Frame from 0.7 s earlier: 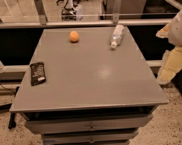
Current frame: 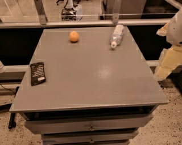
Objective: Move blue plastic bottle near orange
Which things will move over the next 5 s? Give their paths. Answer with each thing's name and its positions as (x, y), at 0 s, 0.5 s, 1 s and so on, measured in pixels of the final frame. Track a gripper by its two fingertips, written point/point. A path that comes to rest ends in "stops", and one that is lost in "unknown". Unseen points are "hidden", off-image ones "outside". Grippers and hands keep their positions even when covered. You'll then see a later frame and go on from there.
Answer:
clear plastic bottle: (117, 36) (117, 36) (117, 36) (117, 36) (117, 36) (117, 36) (117, 36) (116, 36) (111, 35) (106, 33) (100, 31)
robot gripper with yellow fingers: (157, 78)/(157, 33) (147, 61)/(161, 26) (139, 43)/(160, 18) (128, 33)/(149, 16) (116, 30)/(137, 17) (106, 31)/(127, 21) (103, 34)/(123, 26) (104, 36)/(120, 30) (104, 36)/(114, 32) (102, 35)/(109, 30) (96, 33)/(104, 28)

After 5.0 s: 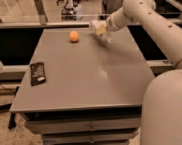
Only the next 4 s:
clear plastic bottle: (100, 31) (96, 32) (92, 33) (89, 34) (88, 35) stops
robot gripper with yellow fingers: (96, 33)/(104, 28) (92, 34)/(99, 29) (89, 36)/(96, 30) (86, 37)/(93, 32) (84, 37)/(92, 32) (82, 38)/(95, 30) (79, 38)/(98, 27) (85, 39)/(104, 27) (98, 43)/(117, 27)

